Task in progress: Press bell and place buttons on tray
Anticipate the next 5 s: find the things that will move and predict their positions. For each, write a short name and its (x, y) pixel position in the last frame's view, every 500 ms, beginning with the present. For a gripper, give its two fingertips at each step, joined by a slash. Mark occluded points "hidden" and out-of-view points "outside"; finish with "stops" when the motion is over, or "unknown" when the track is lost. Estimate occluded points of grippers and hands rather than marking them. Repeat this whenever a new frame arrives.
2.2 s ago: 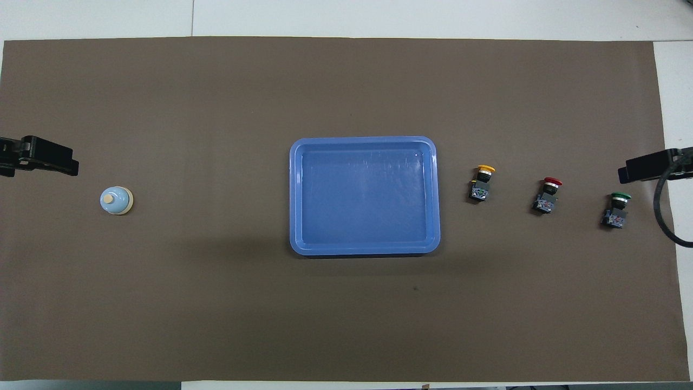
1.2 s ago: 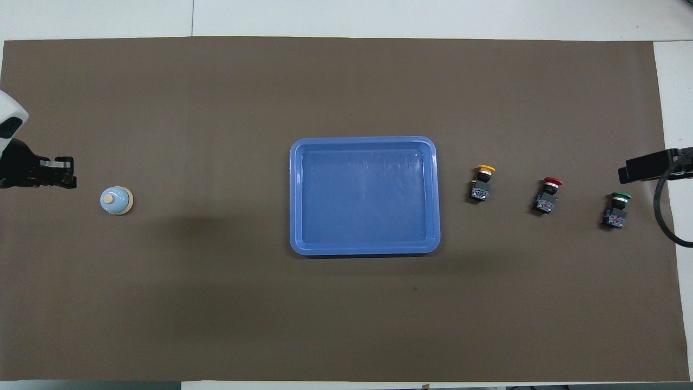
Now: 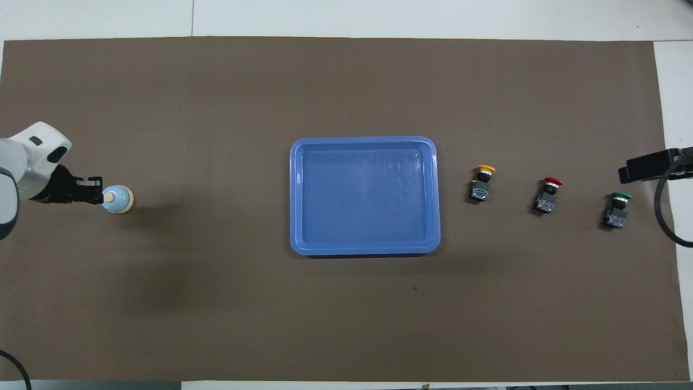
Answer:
yellow push button: (481, 184) (481, 184) (481, 184) (481, 184) (481, 184) (481, 184) (481, 184) (482, 183) (476, 175) (429, 180) (400, 187)
robot's left gripper: (94, 196)/(89, 197) (59, 206)/(5, 211) (70, 204)/(16, 209) (71, 191)/(17, 196) (75, 191)/(20, 195) (90, 193)/(36, 194) (100, 186)/(46, 186) stops
robot's right gripper: (687, 170)/(626, 175) (687, 170)/(626, 175) (686, 179)/(625, 184) (676, 193)/(616, 199) (569, 197)/(519, 198) (511, 184)/(471, 181) (498, 184)/(460, 179) (492, 183)/(468, 180) (491, 179)/(475, 177) (437, 176)/(419, 176) (407, 185)/(391, 185)

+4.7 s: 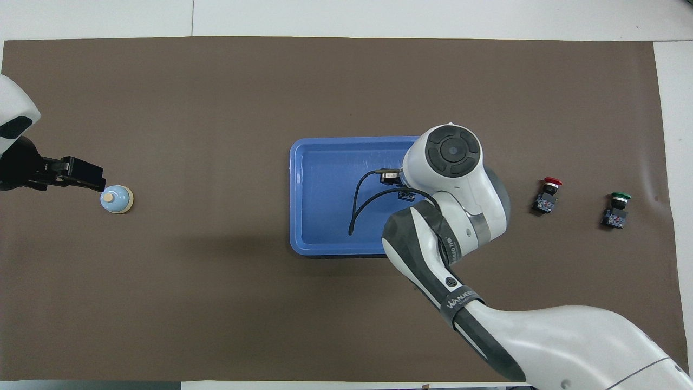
red push button: (547, 195) (547, 195) hidden (547, 195) (547, 195) (548, 196) (517, 177) (449, 168) hidden hidden (358, 193)
robot's right gripper: (417, 181)/(400, 181) (406, 188)/(389, 186) (453, 176)/(412, 168) (560, 173)/(517, 164) (560, 197)/(523, 184) (560, 201)/(533, 190) (550, 197)/(533, 191) (465, 172)/(445, 168) (369, 191)/(351, 188) (367, 197)/(350, 195) (395, 195)/(357, 183)

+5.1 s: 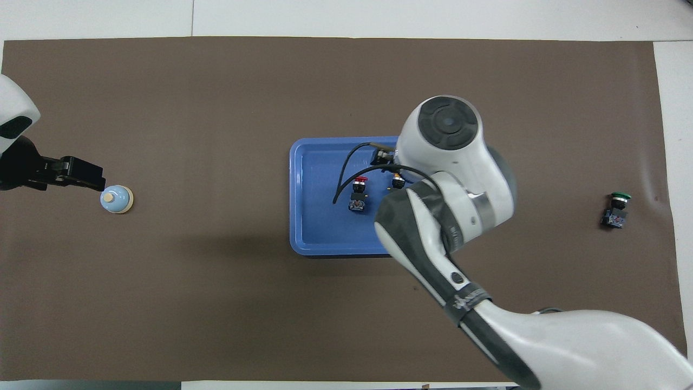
green push button: (616, 210) hidden (616, 210) (616, 211) (615, 213) (607, 209) (505, 172) (434, 181) hidden hidden hidden
robot's right gripper: (429, 180)/(389, 166) (578, 151)/(536, 140) (641, 188)/(602, 174) (632, 210)/(597, 198) (618, 213)/(605, 208) (613, 208)/(600, 204) (520, 171)/(506, 166) (393, 189)/(380, 183) (340, 199)/(327, 195) (329, 212)/(316, 209) (349, 208)/(311, 196)

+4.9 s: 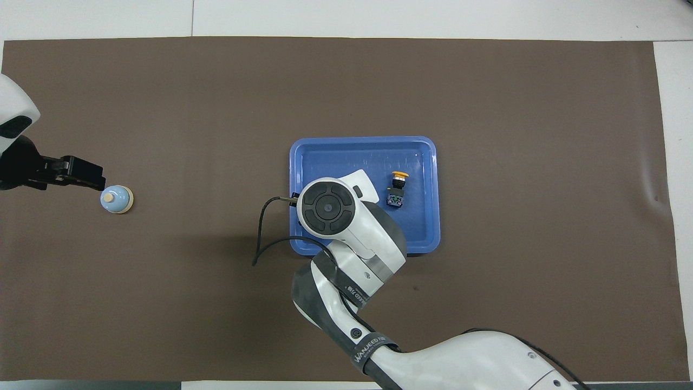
robot's right gripper: (342, 214)/(310, 204) (386, 184)/(345, 172) (492, 158)/(445, 159) (586, 173)/(532, 179) (661, 179)/(598, 184) (651, 174)/(590, 178) (671, 174)/(608, 175) (669, 177)/(606, 179) stops

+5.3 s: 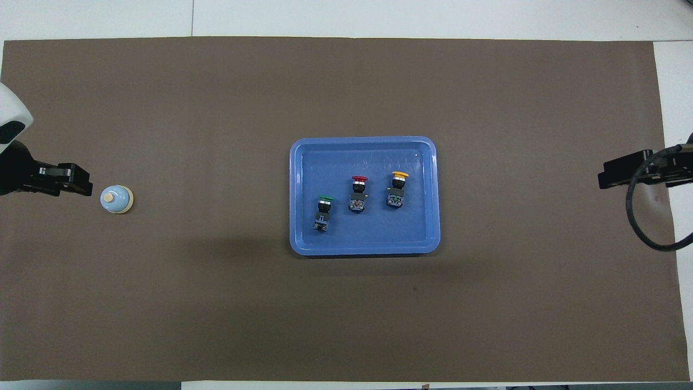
robot's left gripper: (83, 189)/(52, 190) (79, 202)/(78, 202) (93, 196)/(93, 196) (103, 196)/(102, 196) (82, 184)/(76, 184) (66, 190)/(27, 194) (66, 190)/(14, 195) (67, 190)/(12, 194) (75, 199)/(21, 201) (76, 197)/(21, 199) (77, 192)/(21, 195)

